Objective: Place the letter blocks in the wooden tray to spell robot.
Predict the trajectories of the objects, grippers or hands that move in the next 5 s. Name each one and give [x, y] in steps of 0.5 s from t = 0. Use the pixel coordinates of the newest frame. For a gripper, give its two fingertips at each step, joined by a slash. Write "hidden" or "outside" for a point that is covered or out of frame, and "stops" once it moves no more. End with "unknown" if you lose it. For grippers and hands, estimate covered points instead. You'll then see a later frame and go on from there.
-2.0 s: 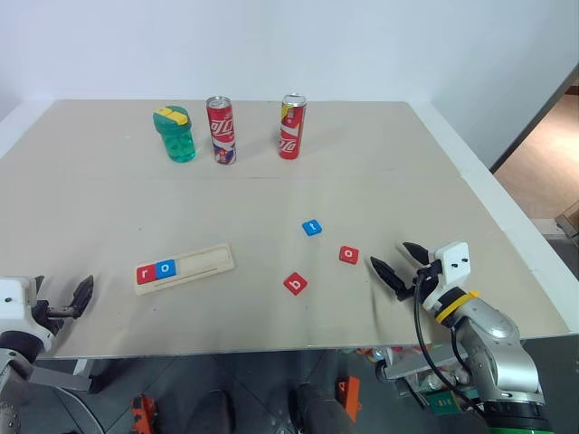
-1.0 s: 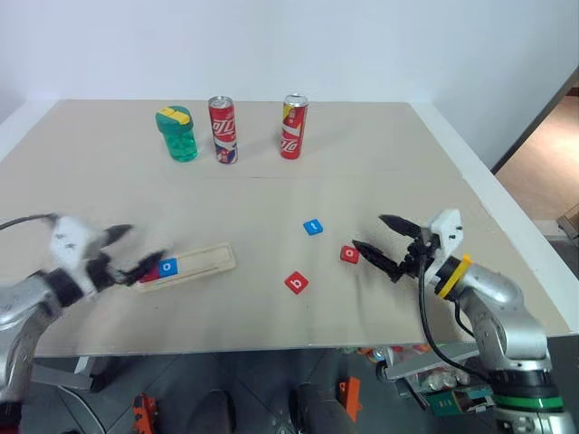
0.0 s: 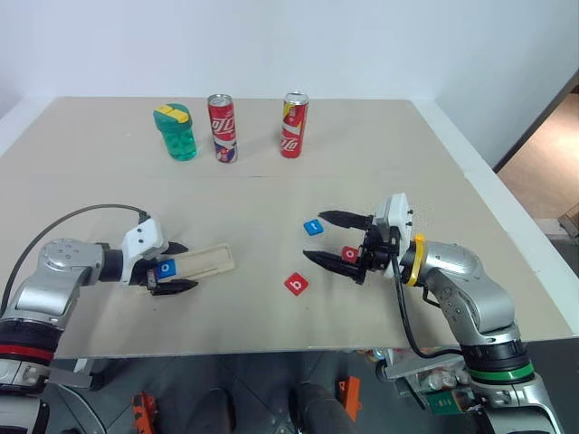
wooden tray: [185, 269] [188, 270] [208, 274] [233, 273] [258, 272] [257, 268] stops
red letter r block: [146, 274] [149, 274] [170, 276] [197, 273] [223, 270] [222, 268] stops
blue letter o block: [166, 269] [169, 269] [189, 273] [215, 271] [242, 269] [240, 265] stops
red letter b block: [296, 283] [297, 283] [302, 284] [309, 282] [317, 281] [316, 280] [316, 278] [316, 277] [275, 248] [263, 255] [256, 259]
left gripper: [189, 250]/[199, 283] [194, 249]/[202, 282] [214, 255]/[219, 288] [237, 253]/[242, 288] [261, 251]/[265, 288] [253, 253]/[260, 290] [249, 259]/[260, 299] [246, 262]/[260, 306] [222, 248]/[248, 277] [215, 252]/[245, 279] [212, 255]/[243, 281]
right gripper: [318, 214]/[302, 251] [300, 251]/[301, 301] [302, 247]/[302, 296] [304, 248]/[302, 296] [305, 250]/[302, 296] [308, 255]/[306, 292] [311, 262]/[308, 288] [314, 269]/[309, 286] [271, 238]/[271, 259] [259, 246]/[260, 265] [251, 250]/[253, 269]

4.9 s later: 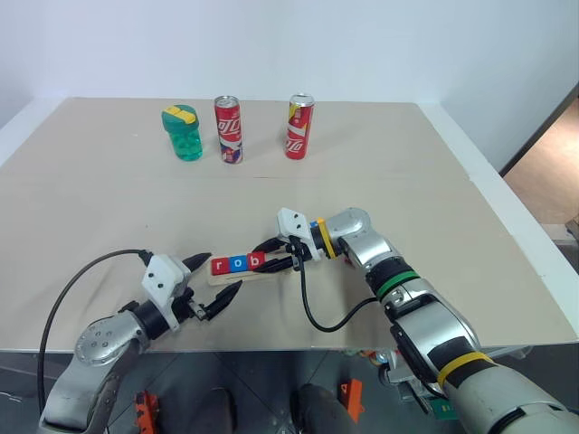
right gripper: [252, 250]/[253, 269] [251, 249]/[252, 268] [251, 250]/[252, 269] [249, 251]/[250, 269] [249, 252]/[250, 270] [249, 252]/[250, 271] [249, 251]/[250, 270] [249, 249]/[250, 267] [251, 249]/[251, 267] [249, 249]/[249, 272] [249, 227]/[244, 252]

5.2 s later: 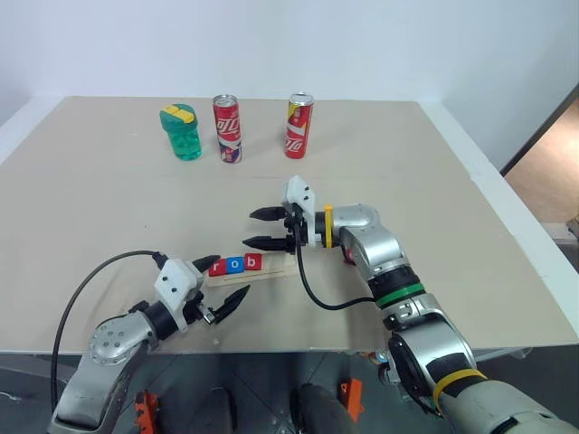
red letter o block: [353, 256] [351, 256] [351, 256] [351, 256] hidden [355, 257] [349, 258] [341, 272] [319, 264] [279, 259] [268, 258]
left gripper: [221, 256]/[251, 285] [218, 258]/[246, 288] [219, 257]/[247, 287] [218, 258]/[246, 287] [221, 261]/[249, 289] [236, 268]/[262, 301] [258, 279]/[277, 321] [256, 281]/[275, 323] [249, 278]/[270, 317] [232, 263]/[260, 294] [225, 263]/[255, 292]
right gripper: [249, 215]/[242, 241] [261, 239]/[261, 242] [255, 246]/[256, 249] [249, 250]/[250, 253] [264, 232]/[261, 238] [324, 200]/[305, 219] [356, 242]/[341, 268] [343, 261]/[334, 281] [318, 256]/[313, 273] [275, 250]/[275, 268] [265, 249]/[264, 268]

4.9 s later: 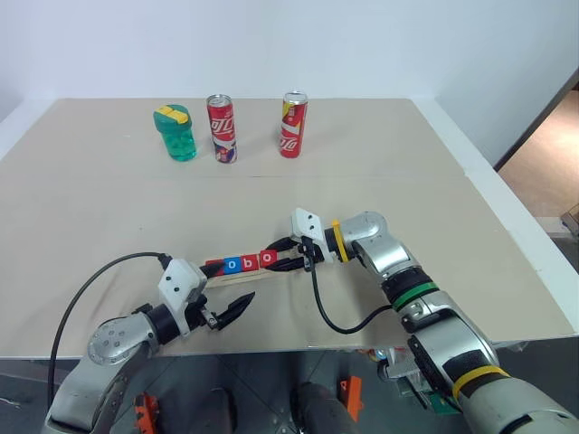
blue letter t block: hidden hidden hidden hidden [311, 226] hidden [311, 226] [311, 226] [311, 227] [311, 230] [323, 267]
left gripper: [225, 263]/[255, 292] [225, 264]/[255, 292] [224, 264]/[255, 292] [225, 263]/[255, 291] [223, 265]/[253, 293] [226, 260]/[255, 290] [228, 261]/[256, 292] [233, 263]/[259, 296] [239, 252]/[265, 286] [243, 252]/[271, 282] [241, 258]/[268, 289]
right gripper: [265, 249]/[264, 268] [264, 248]/[263, 267] [262, 248]/[261, 267] [267, 224]/[261, 244] [276, 227]/[273, 231] [270, 241]/[269, 244] [273, 237]/[270, 244] [306, 181]/[283, 202] [312, 214]/[291, 222] [312, 220]/[299, 231] [324, 259]/[312, 268]

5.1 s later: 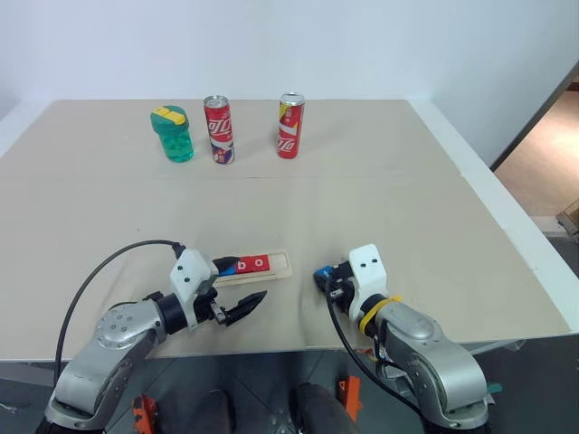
blue letter t block: [325, 274] [322, 276] [325, 277] [327, 279] [325, 281] [319, 281] [302, 272] [284, 263] [278, 259] stops
left gripper: [241, 259]/[268, 290] [244, 259]/[270, 292] [248, 259]/[274, 293] [253, 264]/[277, 301] [261, 275]/[279, 318] [265, 278]/[279, 324] [251, 265]/[271, 304] [236, 253]/[264, 283] stops
right gripper: [327, 267]/[314, 276] [334, 251]/[316, 267] [334, 241]/[324, 275] [317, 265]/[320, 299] [321, 271]/[318, 294] [319, 273]/[313, 289] [300, 264]/[297, 281] [282, 255]/[281, 273] [276, 251]/[275, 269] stops

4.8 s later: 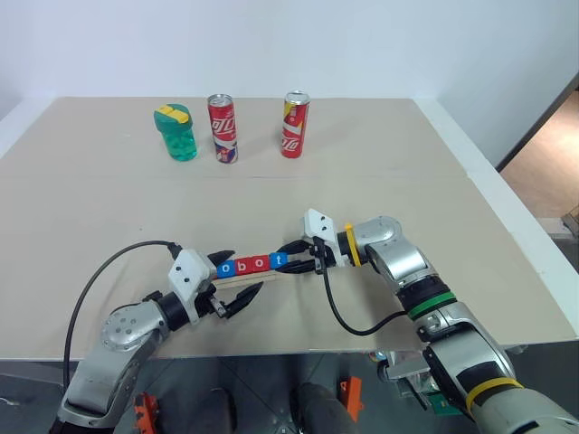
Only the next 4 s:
left gripper: [235, 251]/[264, 281] [238, 251]/[266, 281] [240, 252]/[267, 283] [240, 254]/[267, 285] [240, 255]/[267, 287] [240, 256]/[267, 289] [239, 258]/[265, 291] stops
right gripper: [276, 251]/[274, 269] [279, 249]/[276, 267] [280, 246]/[274, 280] [287, 247]/[284, 270] [295, 247]/[294, 259] [297, 249]/[297, 253] [291, 248]/[292, 253] [286, 248]/[287, 252] [281, 248]/[283, 252]

